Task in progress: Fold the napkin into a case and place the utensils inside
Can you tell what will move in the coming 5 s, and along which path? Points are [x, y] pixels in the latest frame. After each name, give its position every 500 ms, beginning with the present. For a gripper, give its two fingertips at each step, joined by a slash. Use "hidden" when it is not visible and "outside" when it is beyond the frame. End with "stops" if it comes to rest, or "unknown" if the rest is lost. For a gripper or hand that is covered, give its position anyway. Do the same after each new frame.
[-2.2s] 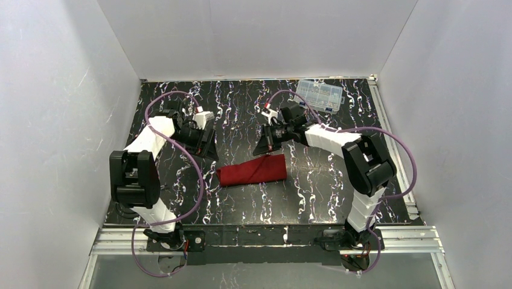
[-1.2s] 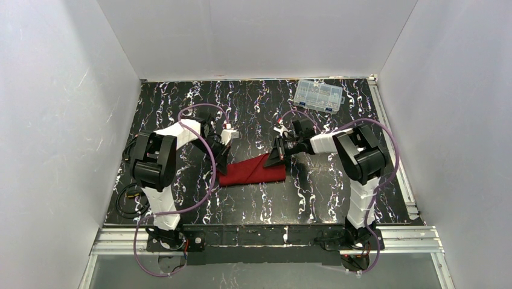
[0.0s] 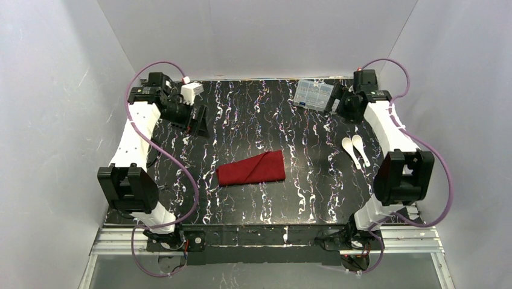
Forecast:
white spoon: [350, 151] [350, 151] [350, 151] [347, 150] [321, 147] [281, 138] [259, 124] [256, 116] hidden [247, 122] [251, 137]
left gripper: [200, 137]/[209, 136] [180, 139]/[189, 137] [181, 140]/[190, 138] [182, 141]/[191, 139] [186, 141]/[194, 139] [210, 148]/[220, 142] [237, 160]/[251, 148] [239, 152]/[253, 133] [232, 144]/[242, 128] [238, 147]/[242, 142] [241, 163]/[245, 160]
right gripper: [329, 107]/[338, 114] [334, 131]/[344, 136] [337, 143]/[348, 145] [338, 141]/[345, 143] [313, 135]/[319, 136] [276, 123]/[280, 125] [259, 108]/[262, 111] [255, 101]/[258, 105] [253, 101]/[256, 106] [250, 99]/[258, 108] [256, 122]/[262, 127]

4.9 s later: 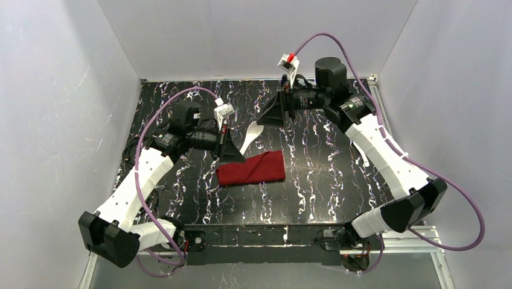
white spoon: [251, 137] [250, 143] [249, 151] [268, 165] [275, 167] [272, 162] [270, 165] [268, 166] [265, 167] [263, 167] [257, 168]
left gripper: [242, 162]/[245, 159] [240, 169]/[243, 166] [239, 173]/[241, 170] [225, 175]/[231, 174] [217, 175]/[222, 174] [218, 173]/[222, 173] [216, 172]/[220, 172] [215, 175]/[219, 175] stops
right gripper: [256, 121]/[262, 125] [253, 133]/[258, 136] [251, 140]/[256, 143] [275, 156]/[280, 158] [284, 161]/[289, 163] [281, 158]/[286, 160] [278, 162]/[283, 163] [276, 163]/[281, 165] [273, 164]/[278, 166] [270, 164]/[275, 167] [264, 165]/[269, 168]

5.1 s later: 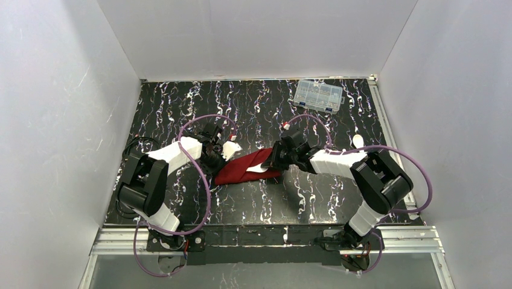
white spoon: [361, 149] [361, 149] [361, 149] [361, 149] [361, 149] [351, 145] [286, 127] [233, 120] [220, 124] [213, 128] [212, 129]
left gripper: [213, 176]/[217, 176] [212, 177]/[217, 175] [209, 178]/[216, 174] [199, 165]/[206, 163] [196, 159]/[204, 157] [198, 158]/[206, 157] [205, 159]/[211, 155] [212, 163]/[214, 146] [214, 160]/[215, 142] [215, 150]/[216, 147] [212, 147]/[214, 143]
right gripper: [262, 165]/[268, 168] [266, 157]/[276, 162] [308, 123]/[318, 131] [337, 131]/[346, 135] [347, 133]/[356, 136] [342, 132]/[348, 134] [280, 117]/[284, 120] [234, 110]/[236, 114] [224, 114]/[226, 118] [216, 118]/[218, 122] [219, 113]/[223, 118]

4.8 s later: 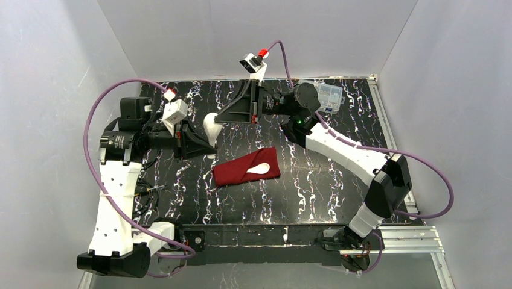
white spoon: [212, 131] [212, 125] [216, 122] [214, 120] [225, 126] [261, 141] [283, 154] [278, 160] [273, 160] [265, 160] [259, 161]
left gripper: [215, 153]/[217, 150] [204, 134]/[207, 129] [199, 114]/[206, 112] [199, 111]/[206, 109] [199, 116]/[207, 113] [207, 153]/[213, 150] [213, 177]/[218, 175] stops
right gripper: [214, 118]/[216, 122] [229, 102]/[237, 109] [226, 125]/[238, 134] [224, 123]/[232, 130] [234, 128]/[238, 132] [271, 142]/[275, 145] [292, 154]/[297, 156] [287, 159]/[292, 160] [282, 159]/[287, 160] [274, 158]/[279, 159] [266, 159]/[271, 160]

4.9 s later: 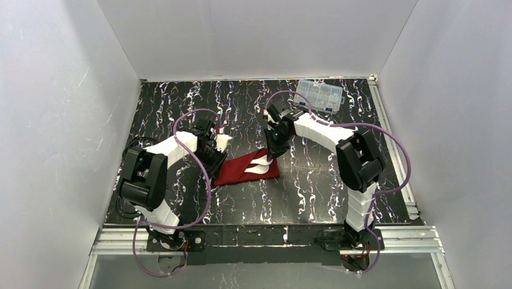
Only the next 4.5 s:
left gripper: [212, 180]/[217, 178] [212, 180]/[216, 178] [211, 179]/[216, 177] [213, 175]/[219, 174] [210, 163]/[217, 162] [199, 153]/[207, 152] [198, 163]/[207, 155] [198, 164]/[206, 151] stops
right gripper: [267, 159]/[272, 160] [261, 160]/[266, 160] [254, 160]/[263, 159] [257, 154]/[274, 152] [287, 140]/[302, 142] [321, 141]/[334, 146] [332, 155]/[346, 160] [335, 156]/[348, 163] [330, 157]/[344, 163] [328, 156]/[342, 161]

